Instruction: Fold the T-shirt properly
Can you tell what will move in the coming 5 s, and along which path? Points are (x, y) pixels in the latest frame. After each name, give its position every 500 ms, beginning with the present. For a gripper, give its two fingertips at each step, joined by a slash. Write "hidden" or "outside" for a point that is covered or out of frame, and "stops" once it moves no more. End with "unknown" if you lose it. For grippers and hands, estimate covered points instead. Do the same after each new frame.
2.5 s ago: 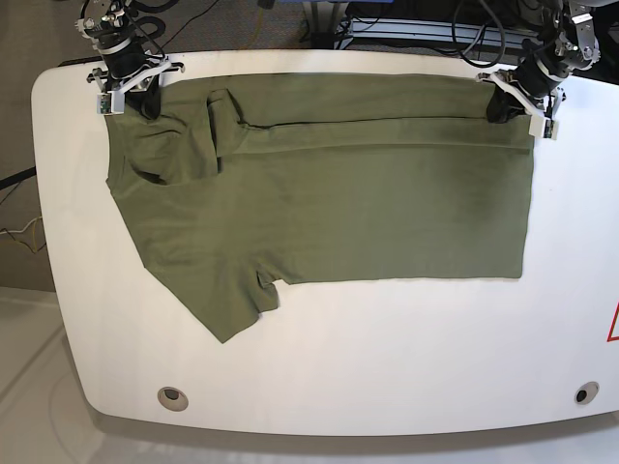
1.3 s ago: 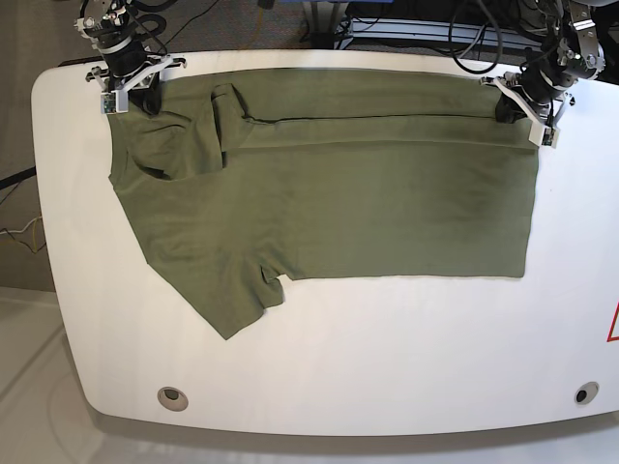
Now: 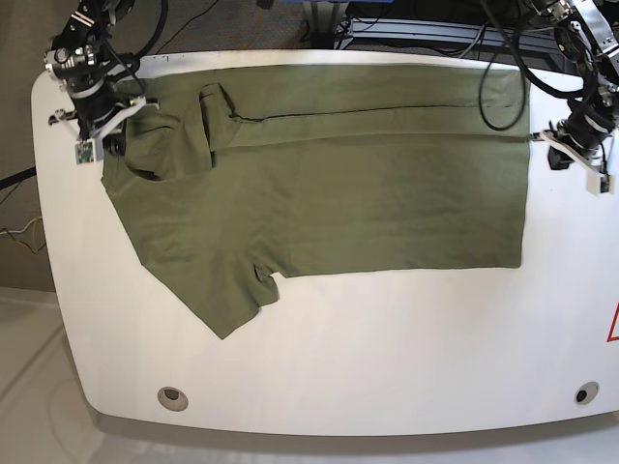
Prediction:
robot's left gripper: (556, 173)/(556, 173) (575, 203)/(575, 203) (579, 211)/(552, 212) (584, 210)/(551, 210) (589, 210)/(556, 210) (589, 226)/(556, 227) (564, 225)/(534, 229) (550, 236)/(521, 241) (543, 257)/(515, 263) (511, 256)/(484, 263) (488, 248)/(476, 250)
robot's right gripper: (118, 160)/(118, 160) (115, 222)/(96, 222) (130, 253)/(99, 253) (145, 269)/(118, 267) (151, 272)/(126, 267) (167, 265)/(142, 262) (178, 258)/(158, 258) (168, 257)/(166, 257) stops

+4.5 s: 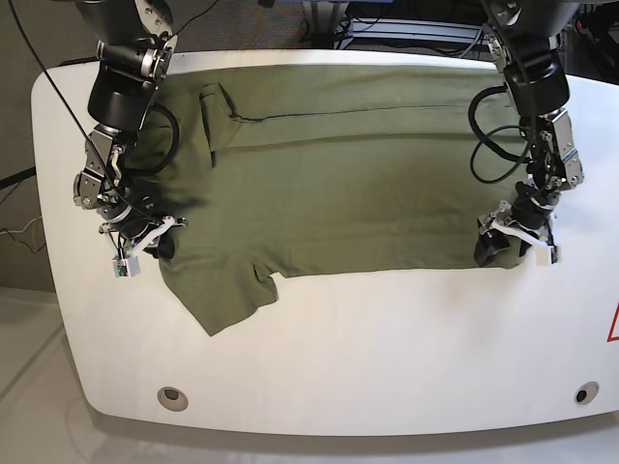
olive green T-shirt: (305, 177) (303, 176) (303, 173) (306, 173) (311, 181) (316, 184) (318, 174) (316, 163) (318, 156) (315, 145) (310, 140)
robot's left gripper: (511, 256)/(484, 263) (488, 248)/(476, 250) (488, 242)/(487, 242) (492, 255)/(492, 255) (499, 276)/(498, 276) (510, 284)/(509, 284) (518, 250)/(518, 250) (522, 227)/(521, 227) (524, 218)/(523, 218) (532, 197)/(531, 197) (533, 171)/(532, 171)
robot's right gripper: (167, 255)/(165, 255) (167, 255)/(165, 255) (168, 256)/(166, 256) (157, 261)/(155, 262) (156, 269)/(153, 270) (148, 271)/(146, 272) (143, 247)/(141, 248) (135, 228)/(132, 228) (131, 210)/(129, 211) (129, 176)/(126, 177) (131, 157)/(129, 158)

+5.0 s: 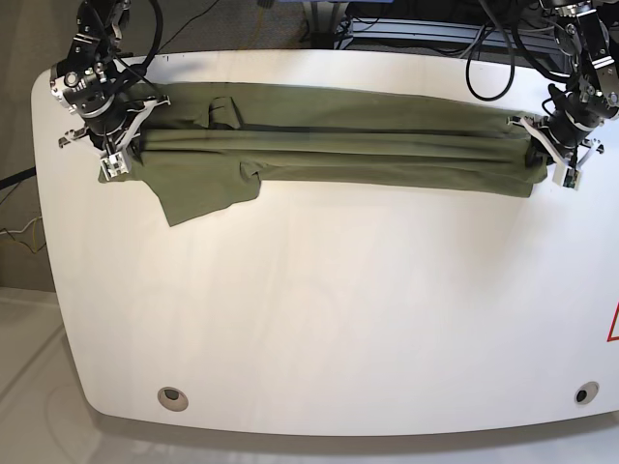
olive green T-shirt: (310, 140) (306, 133) (307, 133) (307, 136) (307, 138) (307, 140) (307, 140) (307, 140) (307, 140) (306, 148) (306, 162)
robot's left gripper: (533, 171)/(532, 171) (526, 158)/(525, 158) (525, 161)/(524, 161) (541, 167)/(517, 162) (542, 167)/(515, 161) (551, 187)/(523, 179) (554, 219)/(522, 207) (534, 189)/(508, 180) (510, 167)/(510, 167) (494, 152)/(494, 152) (490, 166)/(489, 166)
robot's right gripper: (131, 157)/(129, 158) (139, 139)/(137, 140) (144, 138)/(141, 139) (144, 146)/(141, 146) (149, 146)/(137, 148) (155, 154)/(119, 163) (149, 177)/(110, 187) (144, 158)/(129, 162) (146, 159)/(146, 159) (164, 148)/(163, 148) (179, 169)/(179, 169)

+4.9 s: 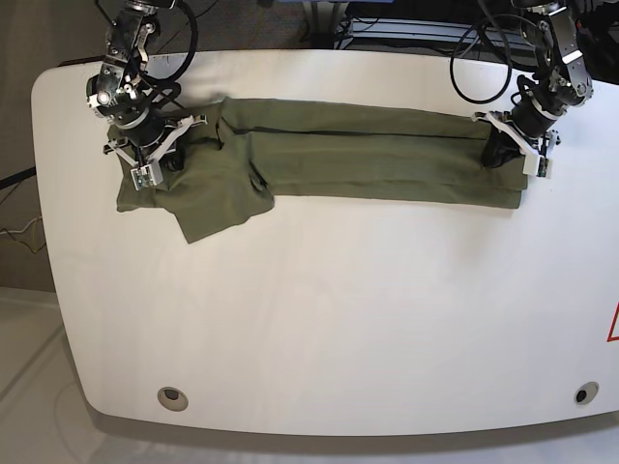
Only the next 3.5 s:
olive green T-shirt: (306, 160) (309, 174) (310, 184) (307, 184) stops
robot's left gripper: (490, 164)/(489, 164) (492, 176)/(492, 176) (506, 185)/(505, 185) (510, 189)/(510, 189) (511, 189)/(510, 189) (528, 205)/(528, 205) (530, 214)/(530, 214) (536, 220)/(535, 220)
robot's right gripper: (178, 164)/(178, 164) (176, 187)/(175, 187) (168, 191)/(168, 191) (166, 185)/(166, 185) (166, 182)/(166, 182) (166, 183)/(166, 183) (161, 207)/(161, 207) (160, 213)/(160, 213)

